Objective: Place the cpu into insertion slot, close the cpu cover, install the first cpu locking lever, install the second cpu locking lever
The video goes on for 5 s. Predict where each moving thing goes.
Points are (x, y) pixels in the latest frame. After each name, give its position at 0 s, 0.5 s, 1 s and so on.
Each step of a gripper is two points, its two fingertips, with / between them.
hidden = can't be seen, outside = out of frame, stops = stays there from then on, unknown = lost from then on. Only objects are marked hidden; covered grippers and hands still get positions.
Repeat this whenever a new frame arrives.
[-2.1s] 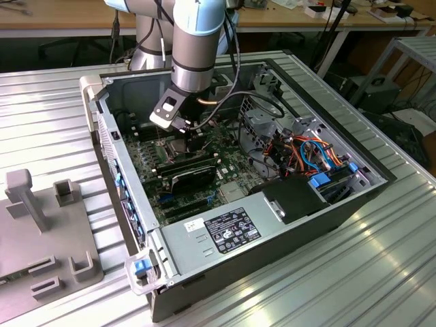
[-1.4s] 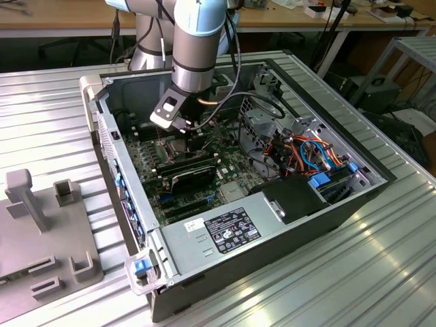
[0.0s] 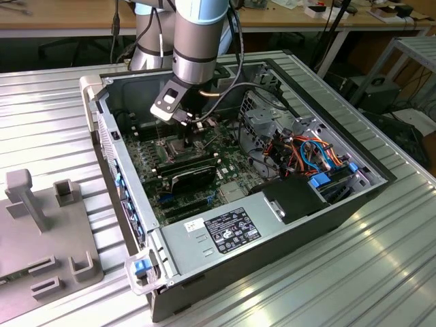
gripper: (190, 146)/(182, 134) (187, 138)/(186, 136) (186, 137)/(186, 137) (186, 137)/(186, 136) (186, 137)/(186, 136) (186, 136)/(186, 136) (187, 129)/(187, 129) stops

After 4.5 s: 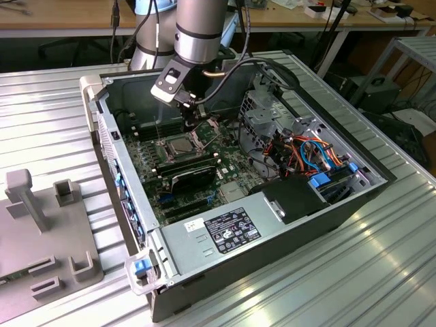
gripper: (188, 129)/(187, 128) (188, 128)/(188, 128) (190, 128)/(190, 128) (197, 127)/(197, 127) (204, 126)/(204, 125) (209, 124)/(209, 123) (215, 120)/(215, 120) (221, 119)/(221, 119) (223, 121)/(223, 120) (222, 123)/(222, 123) (219, 124)/(219, 124)

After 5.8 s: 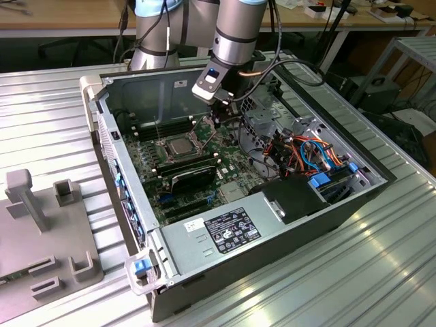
metal CPU socket cover: (202, 133) (201, 133) (200, 133) (199, 133) (198, 133) (194, 135) (184, 144) stops
gripper: (216, 125)/(216, 125) (213, 125)/(213, 125) (211, 126)/(211, 126) (208, 126)/(208, 126) (206, 127)/(205, 127) (203, 128)/(203, 128) (200, 128)/(200, 128) (197, 129)/(197, 129) (193, 131)/(193, 131) (189, 132)/(189, 132) (185, 133)/(185, 132)

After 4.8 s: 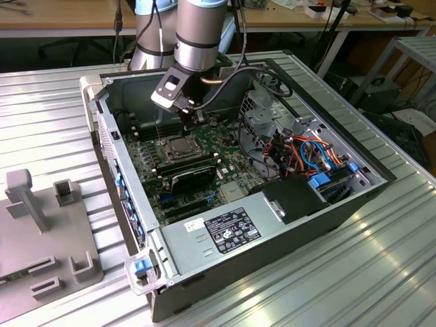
gripper: (186, 132)/(186, 132) (185, 133)/(185, 132) (185, 133)/(185, 132) (185, 133)/(185, 132) (182, 133)/(182, 133) (176, 135)/(176, 134) (171, 134)/(171, 134) (169, 130)/(169, 130) (159, 132)/(159, 132) (155, 128)/(155, 128) (152, 125)/(152, 125)

